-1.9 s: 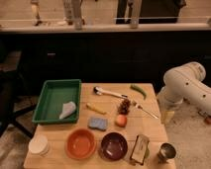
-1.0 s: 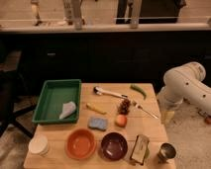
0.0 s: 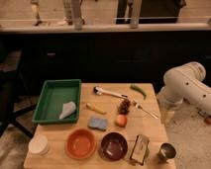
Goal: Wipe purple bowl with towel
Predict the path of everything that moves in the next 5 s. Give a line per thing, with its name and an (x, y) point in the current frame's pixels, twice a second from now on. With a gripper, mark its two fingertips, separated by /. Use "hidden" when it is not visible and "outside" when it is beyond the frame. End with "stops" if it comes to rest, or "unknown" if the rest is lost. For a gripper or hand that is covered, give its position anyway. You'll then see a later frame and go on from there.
robot's right gripper: (163, 122)/(157, 99) (163, 122)/(156, 99) (160, 119)/(154, 96) (141, 110)/(136, 88) (126, 107)/(121, 85) (127, 107)/(121, 85) (124, 105)/(118, 84) (105, 99)/(98, 79) (89, 99)/(81, 81) (81, 101)/(72, 84) (81, 101)/(72, 84)

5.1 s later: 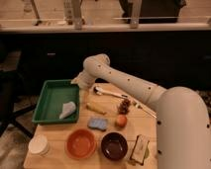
light grey towel: (68, 110) (68, 110) (68, 110) (68, 110) (68, 110) (68, 110) (68, 110) (68, 110) (66, 108) (63, 106) (59, 100)
robot's right gripper: (81, 101)/(72, 84) (74, 103)/(65, 86) (67, 107)/(57, 90) (69, 110)/(59, 93) (69, 110)/(60, 94) (69, 112)/(61, 97) (70, 114)/(61, 98) (71, 114)/(63, 100) (68, 110)/(65, 105) (66, 107)/(66, 106) (62, 100)/(62, 99)

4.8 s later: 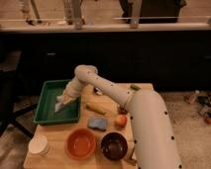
light grey towel: (60, 103) (57, 99) (61, 101) (64, 104) (64, 104) (70, 106) (82, 116) (91, 127) (98, 136) (101, 140) (105, 140)
robot's right gripper: (64, 103)/(64, 102) (61, 97)/(60, 96) (63, 99)/(62, 98) (69, 104)/(68, 102) (68, 104)/(68, 102) (71, 105)/(70, 104) (87, 115)/(87, 114) (93, 130)/(93, 129) (101, 137)/(101, 135) (104, 143)/(104, 141) (108, 142)/(108, 140)

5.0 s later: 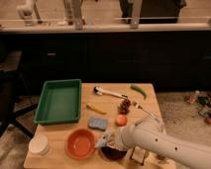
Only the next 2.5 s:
light grey towel: (105, 140) (106, 143) (106, 143) (106, 144) (107, 146) (107, 147)
robot's right gripper: (108, 142)/(108, 140) (111, 142)/(110, 141) (111, 143)/(110, 141) (110, 143)/(110, 141) (109, 138)/(109, 137) (109, 147)/(108, 145)

